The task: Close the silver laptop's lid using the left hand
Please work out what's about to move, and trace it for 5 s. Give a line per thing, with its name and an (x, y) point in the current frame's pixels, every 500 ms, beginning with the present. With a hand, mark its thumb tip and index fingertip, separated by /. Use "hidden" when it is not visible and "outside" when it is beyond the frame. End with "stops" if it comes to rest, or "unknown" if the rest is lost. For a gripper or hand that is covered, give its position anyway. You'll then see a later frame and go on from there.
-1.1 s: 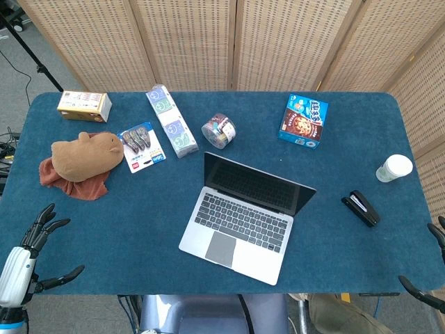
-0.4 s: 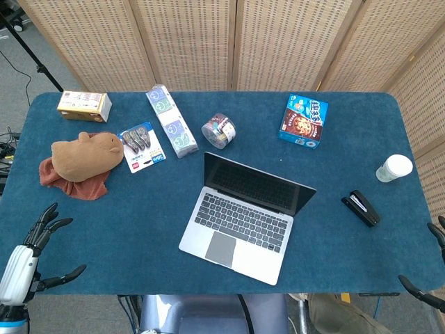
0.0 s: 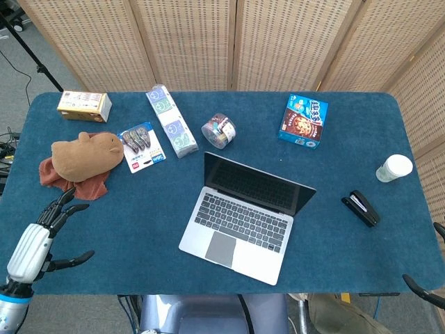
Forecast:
silver laptop: (244, 218) (244, 218) (244, 218) (244, 218) (244, 218) (244, 218) (244, 219) (243, 222) (241, 228) (239, 234) (238, 235)
left robot hand: (94, 252)/(89, 205) (125, 213)/(135, 168) (166, 205)/(188, 165) (207, 206)/(235, 168) (224, 205)/(254, 168) (235, 205)/(267, 172) (235, 212)/(265, 177) (230, 223)/(262, 188) (225, 237)/(259, 203) (219, 255)/(254, 220) (215, 269)/(251, 235)
right robot hand: (403, 275)/(434, 223) (406, 279)/(438, 227) (416, 285)/(444, 234) (428, 292)/(444, 242) (436, 296)/(444, 247) outside outside outside (440, 301)/(444, 252) (438, 304)/(444, 254) (438, 307)/(444, 256)

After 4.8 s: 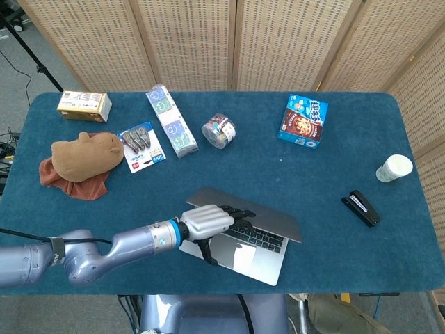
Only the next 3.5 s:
left robot hand: (217, 264)/(252, 230) (213, 277)/(249, 243) (210, 289)/(246, 258) (208, 296)/(242, 266) (206, 298)/(237, 270) (197, 287)/(226, 255) (177, 250)/(197, 207) (167, 230)/(181, 182)
right robot hand: (438, 305)/(444, 255) (438, 308)/(444, 258) (432, 311)/(444, 260) (419, 312)/(441, 260) (406, 311)/(427, 258) (403, 309)/(426, 255) (412, 305)/(438, 253) (417, 303)/(444, 251)

